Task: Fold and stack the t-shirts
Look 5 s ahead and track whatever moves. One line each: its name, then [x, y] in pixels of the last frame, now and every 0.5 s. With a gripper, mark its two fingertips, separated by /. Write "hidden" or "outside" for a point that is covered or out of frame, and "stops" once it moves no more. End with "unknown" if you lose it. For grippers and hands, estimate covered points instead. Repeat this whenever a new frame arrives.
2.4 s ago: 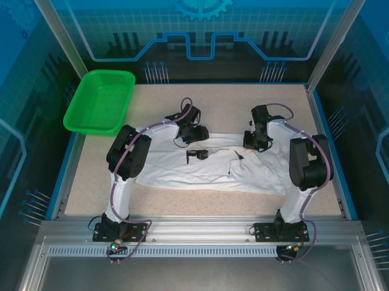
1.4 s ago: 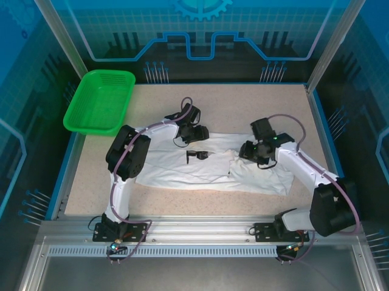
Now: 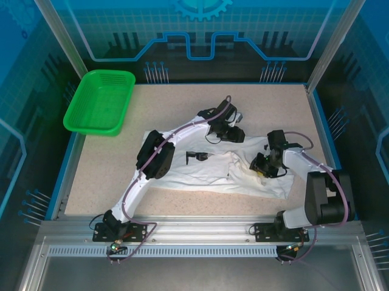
white t-shirt: [215, 163] [215, 163] [214, 160] [212, 155] [210, 147] [210, 153] [210, 154] [205, 154] [200, 155] [195, 155] [193, 155]
robot's left gripper: [234, 140]/[241, 141] [222, 142]/[230, 142] [190, 137]/[196, 135] [168, 137]/[174, 131] [164, 149]/[170, 143] [175, 169]/[181, 164] [176, 152]/[187, 146] [165, 169]/[175, 164] [179, 178]/[187, 174] [171, 186]/[182, 179] [174, 137]/[180, 134]
robot's right gripper: [252, 169]/[257, 172] [257, 165]/[265, 171] [273, 142]/[278, 146] [273, 127]/[278, 131] [247, 103]/[253, 107] [232, 98]/[239, 104] [247, 91]/[257, 98] [242, 131]/[253, 137] [213, 115]/[224, 118] [186, 108]/[197, 112] [212, 98]/[218, 102]

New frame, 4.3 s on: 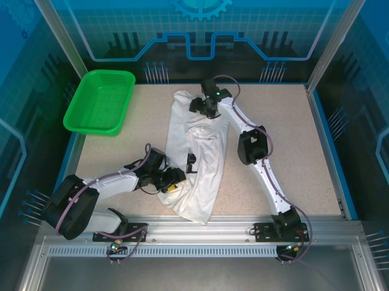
white t-shirt: [196, 155] [194, 155] [192, 155] [201, 148] [209, 146] [211, 145] [211, 145] [211, 145] [211, 145] [209, 145] [207, 145]
robot's left gripper: [176, 186]/[185, 180] [168, 152]/[180, 146] [176, 135]/[180, 132] [184, 129]/[189, 125] [188, 126]/[195, 121] [193, 111]/[200, 107] [193, 118]/[200, 115] [193, 118]/[200, 115] [193, 118]/[200, 115] [192, 117]/[200, 114] [191, 114]/[201, 111]
robot's right gripper: [192, 111]/[203, 114] [198, 98]/[208, 105] [212, 128]/[217, 130] [217, 116]/[223, 119] [221, 108]/[230, 112] [223, 144]/[231, 146] [221, 179]/[227, 179] [222, 192]/[228, 191] [221, 194]/[226, 194] [220, 198]/[221, 198] [222, 202]/[224, 201]

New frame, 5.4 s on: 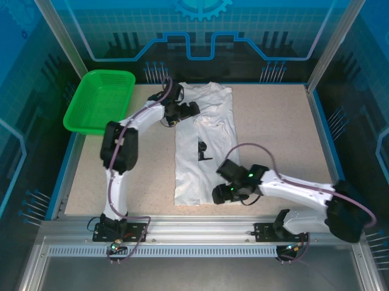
white t-shirt: [206, 145] [206, 145] [206, 145] [206, 145] [206, 142] [206, 127] [206, 121] [206, 121] [205, 123] [202, 134] [204, 150]
robot's left gripper: [179, 121]/[196, 114] [166, 184]/[177, 180] [169, 205]/[176, 201] [178, 203]/[178, 202] [179, 197]/[180, 197] [181, 141]/[181, 141] [177, 122]/[177, 122] [167, 122]/[175, 114] [197, 142]/[201, 140] [179, 167]/[184, 165] [163, 188]/[170, 185]
robot's right gripper: [217, 199]/[232, 196] [236, 195]/[248, 199] [235, 202]/[242, 204] [240, 203]/[241, 203] [242, 195]/[242, 195] [235, 141]/[235, 141] [232, 119]/[232, 119] [236, 120]/[243, 124] [222, 143]/[225, 145] [215, 166]/[221, 168] [223, 180]/[232, 183]

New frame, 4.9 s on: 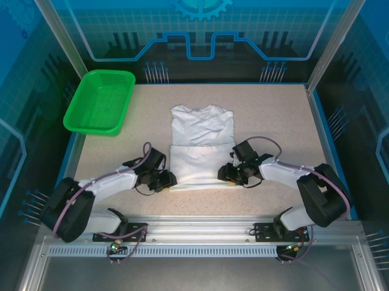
white t-shirt: [204, 149] [207, 152] [210, 154] [210, 154] [210, 154] [210, 154] [210, 154] [206, 159] [204, 160] [205, 146] [205, 142]
robot's left gripper: [168, 186]/[174, 184] [167, 176]/[176, 172] [191, 154]/[196, 152] [179, 156]/[185, 152] [174, 177]/[184, 174] [176, 197]/[183, 192] [180, 197]/[181, 196] [174, 196]/[174, 196] [167, 200]/[167, 200] [176, 141]/[176, 141] [168, 114]/[173, 107]
robot's right gripper: [220, 178]/[228, 181] [236, 175]/[248, 180] [231, 151]/[234, 152] [234, 151]/[240, 154] [244, 182]/[255, 188] [243, 189]/[253, 194] [247, 189]/[249, 190] [247, 192]/[247, 192] [243, 201]/[243, 201] [241, 142]/[241, 142] [229, 103]/[234, 107]

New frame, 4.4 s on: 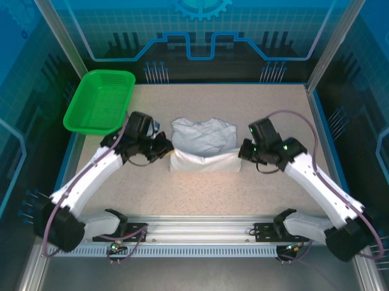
white t-shirt: [205, 147] [205, 143] [205, 139] [205, 135] [199, 155] [194, 166] [195, 166] [196, 165] [195, 166] [192, 167] [188, 169]
robot's left gripper: [173, 150]/[174, 150] [171, 115]/[174, 111] [172, 110]/[178, 103] [194, 141]/[201, 138] [183, 166]/[190, 163] [178, 158]/[183, 155] [171, 146]/[173, 144] [162, 137]/[172, 130] [184, 172]/[190, 169] [165, 184]/[172, 182] [179, 172]/[183, 171]
robot's right gripper: [243, 152]/[243, 152] [232, 109]/[233, 109] [234, 117]/[241, 122] [219, 144]/[222, 146] [214, 167]/[218, 169] [220, 159]/[227, 162] [217, 145]/[219, 147] [217, 142]/[225, 147] [211, 181]/[214, 182] [221, 184]/[228, 186] [218, 181]/[221, 181]

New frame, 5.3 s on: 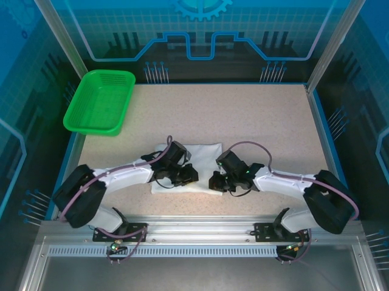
white t-shirt: [188, 169] [190, 169] [190, 169] [190, 169] [195, 167] [226, 143] [258, 118] [270, 114] [277, 111] stops
robot's left gripper: [196, 181]/[198, 180] [174, 197]/[179, 196] [157, 188]/[169, 185] [152, 185]/[168, 180] [153, 182]/[169, 177] [154, 182]/[170, 177] [155, 184]/[172, 179] [158, 183]/[175, 178] [158, 183]/[175, 178] [150, 169]/[169, 163] [111, 116]/[134, 108]
robot's right gripper: [210, 186]/[211, 186] [215, 187]/[216, 187] [222, 168]/[237, 172] [215, 162]/[227, 163] [221, 163]/[223, 163] [251, 129]/[252, 129] [281, 108]/[282, 108] [296, 101]/[296, 101] [298, 104]/[307, 107] [281, 84]/[301, 93] [256, 119]/[279, 117]

